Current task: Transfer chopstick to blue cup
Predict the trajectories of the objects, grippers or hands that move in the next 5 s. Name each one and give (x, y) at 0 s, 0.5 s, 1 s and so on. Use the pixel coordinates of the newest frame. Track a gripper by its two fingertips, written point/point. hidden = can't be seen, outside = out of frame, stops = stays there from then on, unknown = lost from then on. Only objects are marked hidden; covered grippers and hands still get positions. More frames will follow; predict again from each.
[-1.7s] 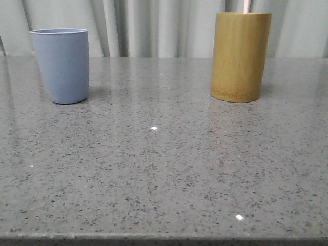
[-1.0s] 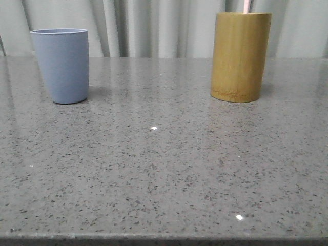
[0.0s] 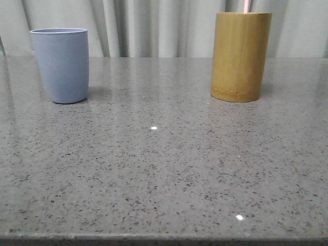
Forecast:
blue plastic cup: (63, 65) (63, 65) (63, 65) (63, 65) (63, 65) (63, 65) (63, 65) (71, 63) (109, 54) (141, 49) (152, 62)
black robot gripper: outside outside outside outside outside (13, 23)/(39, 21) (24, 39)/(47, 34) (36, 48)/(55, 44) (80, 41)/(91, 38) (119, 37)/(125, 35) (132, 45)/(142, 41)

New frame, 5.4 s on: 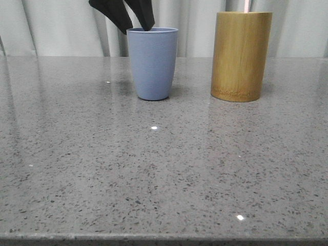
pink chopstick: (244, 32) (244, 32) (244, 32) (244, 32) (244, 32) (244, 32) (244, 32) (246, 27) (254, 10) hidden hidden

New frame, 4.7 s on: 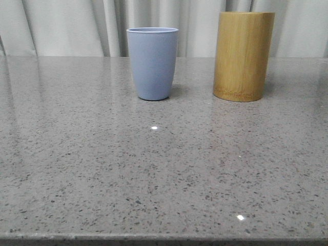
pink chopstick: hidden hidden (150, 11) (147, 20) (144, 29) (143, 33) stops

